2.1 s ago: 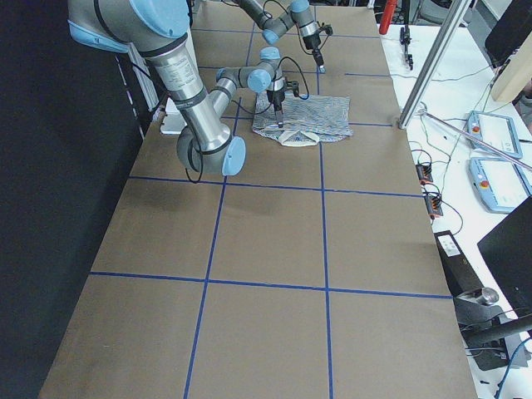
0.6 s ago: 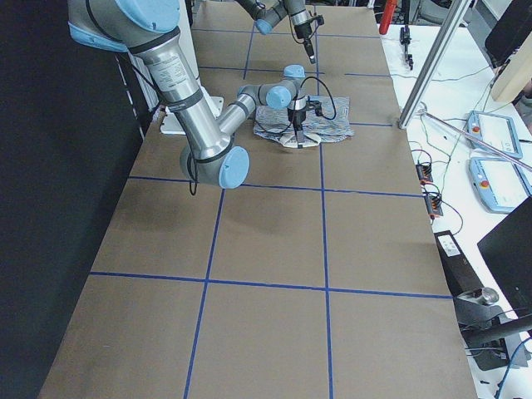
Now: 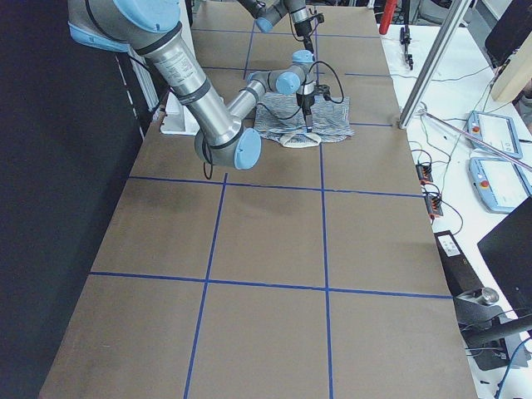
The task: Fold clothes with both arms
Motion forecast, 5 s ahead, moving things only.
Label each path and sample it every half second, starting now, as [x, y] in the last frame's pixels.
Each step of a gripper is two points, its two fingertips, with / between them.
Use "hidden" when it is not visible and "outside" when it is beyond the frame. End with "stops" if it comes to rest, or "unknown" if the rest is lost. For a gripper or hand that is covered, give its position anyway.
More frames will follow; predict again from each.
robot's right gripper: [306, 122]/[309, 133] [314, 120]/[316, 130] [317, 123]/[317, 127] [317, 125]/[317, 127] [320, 126]/[320, 126] [318, 132]/[318, 133] [317, 133]/[318, 138] [316, 136]/[317, 143] [323, 129]/[325, 141] [333, 126]/[335, 137] [342, 136]/[344, 146]

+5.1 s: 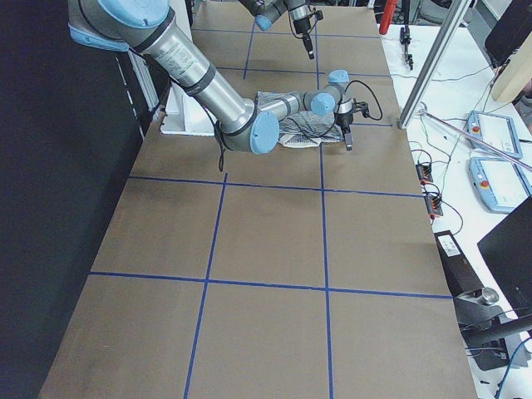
robot's left gripper: [312, 60]/[313, 61] [313, 60]/[313, 61] [313, 59]/[314, 60] [313, 59]/[314, 60] [313, 59]/[314, 59] [313, 58]/[314, 59] [312, 56]/[313, 57] [312, 56]/[313, 57] [312, 57]/[313, 57] [296, 69]/[299, 70] [270, 89]/[273, 91]
robot's right gripper: [345, 139]/[348, 150] [344, 134]/[347, 146] [310, 121]/[307, 135] [278, 122]/[271, 132] [267, 126]/[259, 135] [264, 129]/[257, 136] [260, 133]/[259, 134] [261, 130]/[261, 130] [260, 131]/[259, 132] [255, 131]/[254, 131] [254, 130]/[254, 130]

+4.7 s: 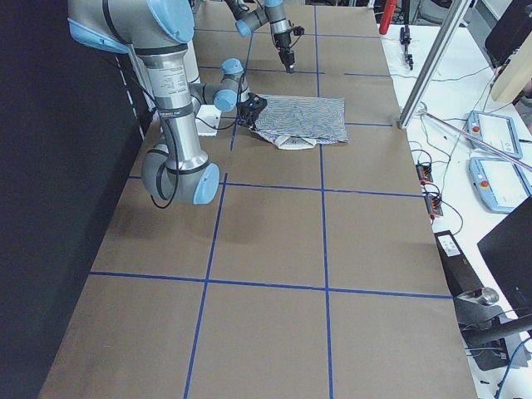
striped shirt with white collar: [299, 121] [299, 121] [299, 121] [299, 121] [299, 121] [293, 119] [286, 118] [293, 120] [296, 119] [300, 119] [305, 121]
robot's left gripper: [285, 78]/[288, 79] [264, 92]/[267, 94] [257, 95]/[260, 97] [254, 96]/[257, 99] [254, 98]/[255, 98] [248, 87]/[248, 87] [247, 71]/[247, 71] [272, 69]/[272, 69] [289, 76]/[289, 76] [317, 88]/[318, 89] [328, 82]/[332, 85]
robot's right gripper: [254, 130]/[254, 130] [254, 130]/[254, 130] [254, 130]/[254, 130] [254, 130]/[254, 130] [254, 130]/[254, 130] [249, 125]/[249, 126] [249, 111]/[248, 111] [278, 109]/[277, 110] [302, 116]/[301, 116] [327, 127]/[326, 127] [348, 126]/[342, 134]

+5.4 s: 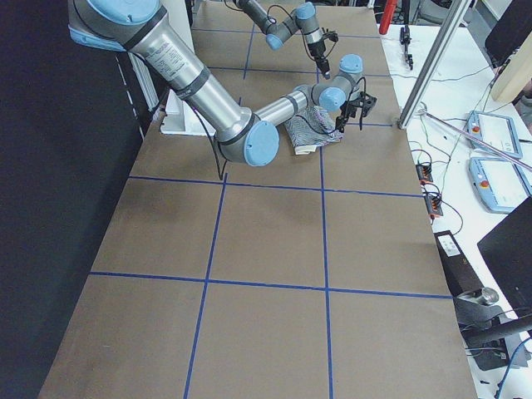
robot's left gripper: [325, 79]/[327, 81] [317, 100]/[317, 100] [314, 114]/[314, 115] [327, 112]/[327, 112] [342, 104]/[342, 104] [321, 100]/[321, 100] [307, 108]/[307, 108] [321, 105]/[321, 105] [342, 97]/[342, 97] [352, 71]/[352, 71] [352, 25]/[352, 25]
robot's right gripper: [351, 118]/[341, 132] [345, 122]/[335, 137] [344, 121]/[335, 137] [344, 122]/[335, 137] [344, 121]/[334, 137] [343, 121]/[334, 137] [343, 122]/[334, 137] [342, 124]/[333, 139] [340, 125]/[331, 140] [350, 127]/[341, 143] [367, 168]/[362, 190]

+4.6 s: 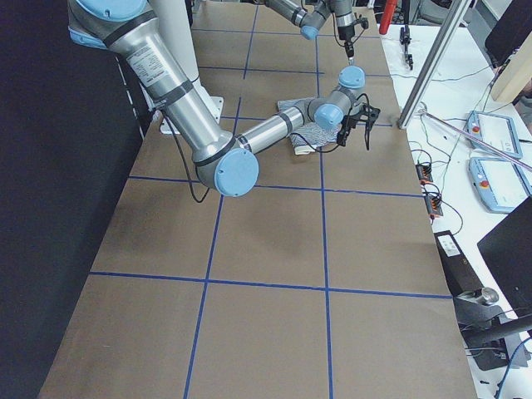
robot's left gripper: [352, 67]/[352, 67] [352, 20]/[352, 20] outside outside outside outside outside outside stops
robot's right gripper: [352, 129]/[343, 146] [367, 174]/[363, 196] [342, 236]/[346, 264] [319, 239]/[321, 267] [311, 232]/[313, 261] [313, 232]/[314, 260] [308, 243]/[309, 271] [309, 244]/[309, 273] [314, 234]/[317, 263] [308, 243]/[311, 271] [298, 246]/[301, 274]

